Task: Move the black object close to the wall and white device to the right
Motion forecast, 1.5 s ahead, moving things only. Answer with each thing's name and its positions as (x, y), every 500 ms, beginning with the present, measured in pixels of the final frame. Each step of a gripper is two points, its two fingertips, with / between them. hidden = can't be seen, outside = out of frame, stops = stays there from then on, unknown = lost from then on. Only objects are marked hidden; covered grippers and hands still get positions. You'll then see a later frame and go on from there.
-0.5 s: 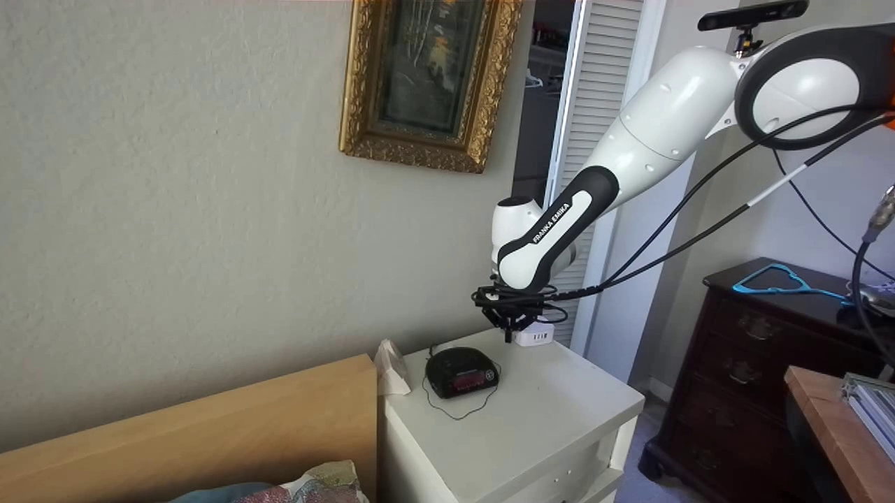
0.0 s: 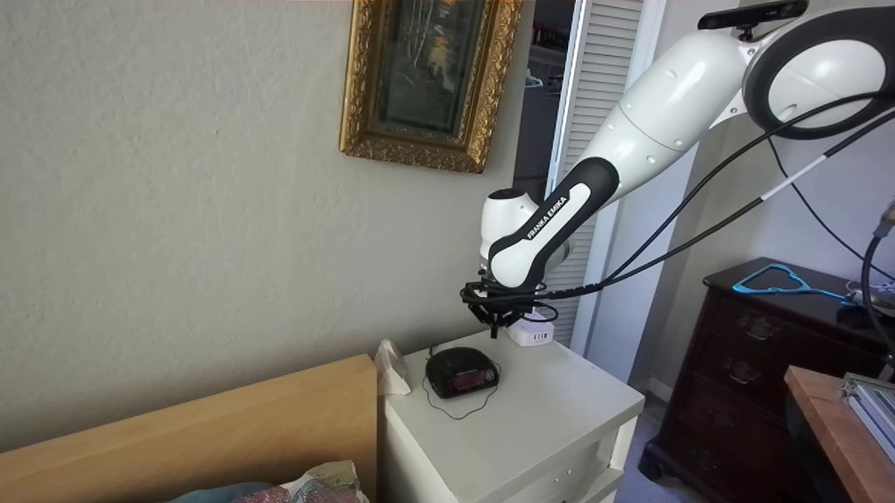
gripper: (495, 336)/(494, 336) (508, 323)/(501, 322) (537, 332)/(519, 331) (611, 313)/(574, 323)

